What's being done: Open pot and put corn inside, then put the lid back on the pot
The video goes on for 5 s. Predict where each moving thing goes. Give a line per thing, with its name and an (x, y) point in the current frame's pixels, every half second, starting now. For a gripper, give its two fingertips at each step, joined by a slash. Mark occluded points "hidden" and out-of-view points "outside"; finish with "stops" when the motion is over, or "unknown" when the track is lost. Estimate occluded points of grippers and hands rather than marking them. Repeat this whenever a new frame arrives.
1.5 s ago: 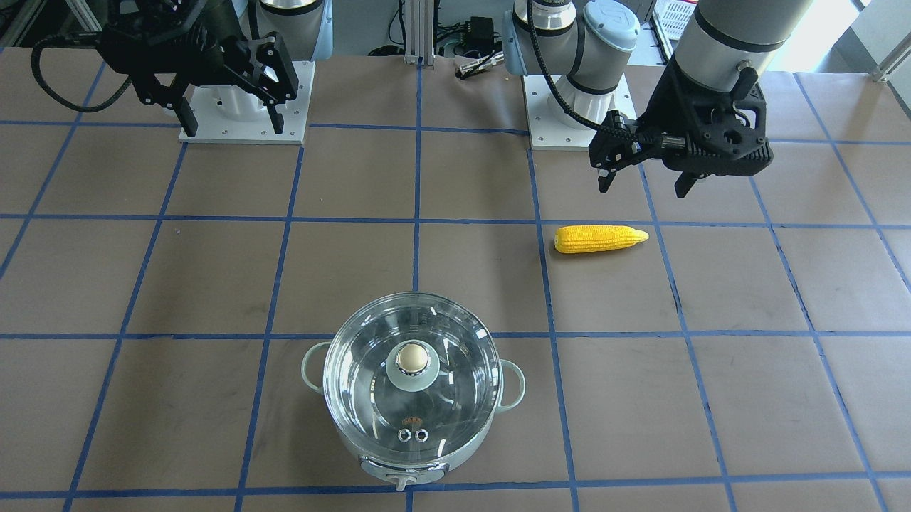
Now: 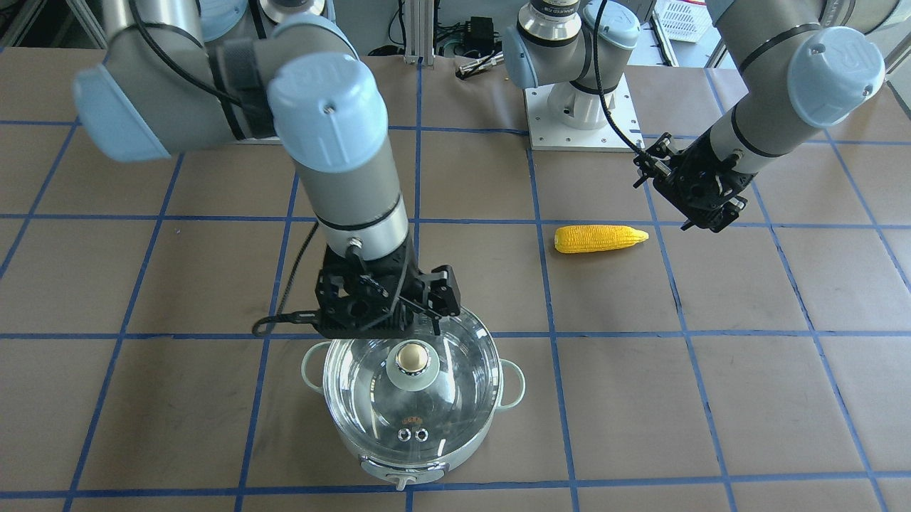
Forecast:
glass pot lid: (411, 373) (411, 374) (410, 375) (404, 369) (323, 280) (251, 200) (245, 185) (238, 170) (235, 162) stops
yellow corn cob: (599, 239) (599, 239) (599, 239) (599, 239) (599, 239) (599, 239) (599, 239) (598, 239) (602, 243) (618, 253) (651, 271)
robot's left gripper: (681, 226)/(639, 188) (672, 250)/(636, 210) (652, 255)/(630, 211) (634, 254)/(617, 211) (621, 256)/(605, 214) (611, 256)/(597, 215) (606, 254)/(592, 214) (605, 252)/(593, 219) (607, 248)/(600, 232) (648, 269)/(638, 257) (680, 280)/(664, 269)
robot's right gripper: (442, 345)/(373, 345) (452, 377)/(388, 376) (441, 377)/(395, 376) (427, 376)/(391, 374) (345, 292)/(304, 294) (263, 188)/(222, 192) (248, 157)/(207, 161) (249, 153)/(207, 157) stops

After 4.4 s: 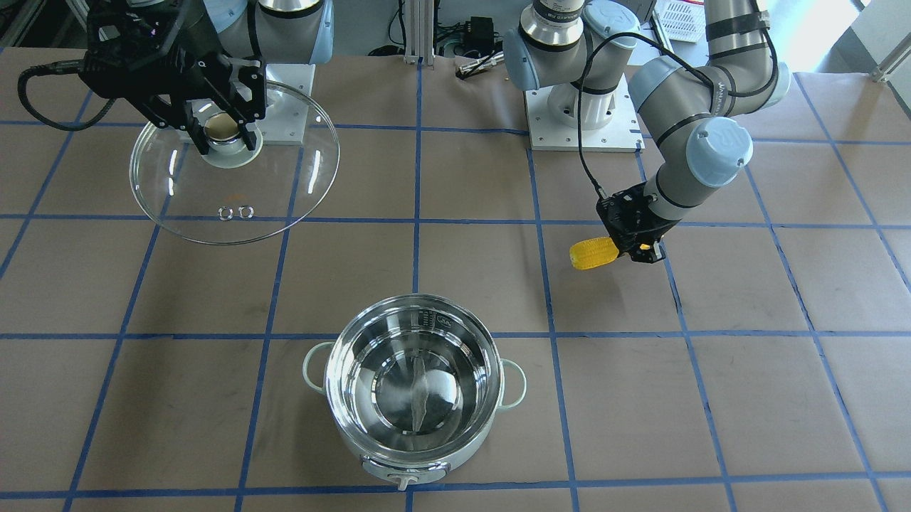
yellow corn cob: (611, 249) (644, 267) (659, 287) (628, 312) (557, 342) (486, 373) (435, 392) (418, 398) (413, 410) (419, 400) (424, 391)
robot's left gripper: (636, 263)/(627, 250) (679, 281)/(664, 270) (678, 284)/(659, 276) (641, 307)/(619, 301) (557, 330)/(536, 327) (491, 360)/(469, 358) (453, 376)/(432, 375) (433, 381)/(413, 380) (430, 400)/(400, 398) (450, 389)/(386, 387) (462, 363)/(395, 358)

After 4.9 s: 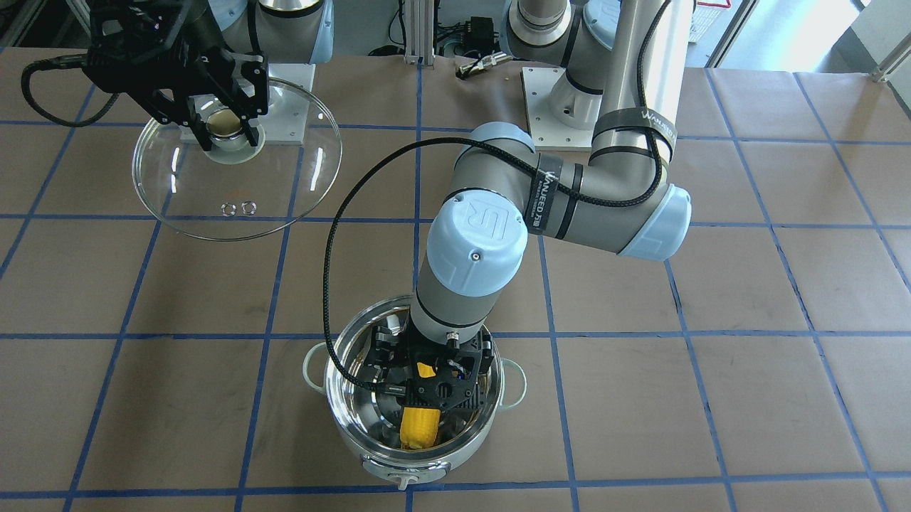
glass pot lid: (238, 158) (234, 159) (250, 196) (317, 265) (392, 334) (406, 352) (409, 362) (413, 372) stops
robot's left gripper: (456, 372)/(390, 368) (520, 322)/(448, 312) (617, 232)/(542, 229) (670, 161)/(596, 167) (671, 162)/(598, 168) (670, 168)/(597, 175) stops
robot's right gripper: (251, 149)/(209, 153) (247, 150)/(205, 153) (255, 182)/(213, 184) (375, 294)/(336, 293) (421, 342)/(384, 340) (424, 350)/(388, 347) (429, 366)/(393, 364) (431, 375)/(395, 373) stops

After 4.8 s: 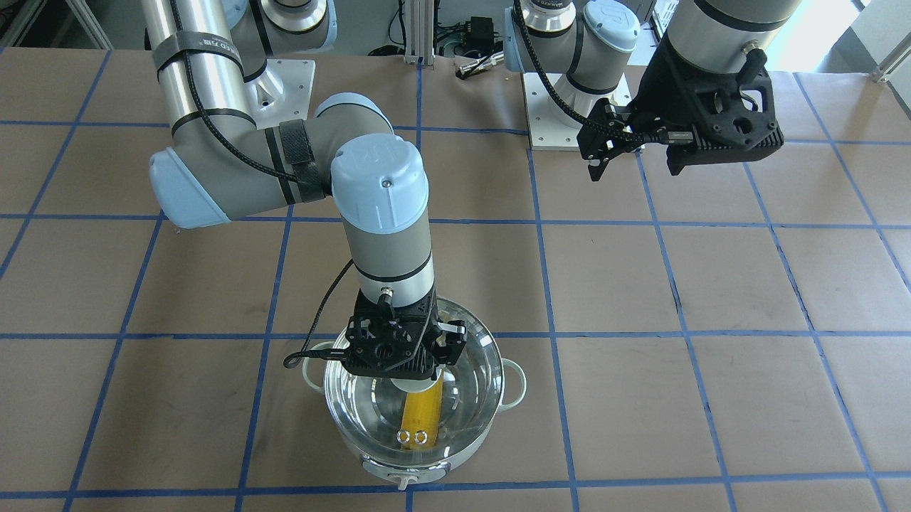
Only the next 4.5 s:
robot's right gripper: (432, 381)/(397, 378) (431, 380)/(396, 377) (431, 377)/(394, 374) (432, 377)/(393, 374) (438, 361)/(373, 356) (385, 288)/(315, 281) (282, 164)/(203, 161) (272, 120)/(193, 121) stops

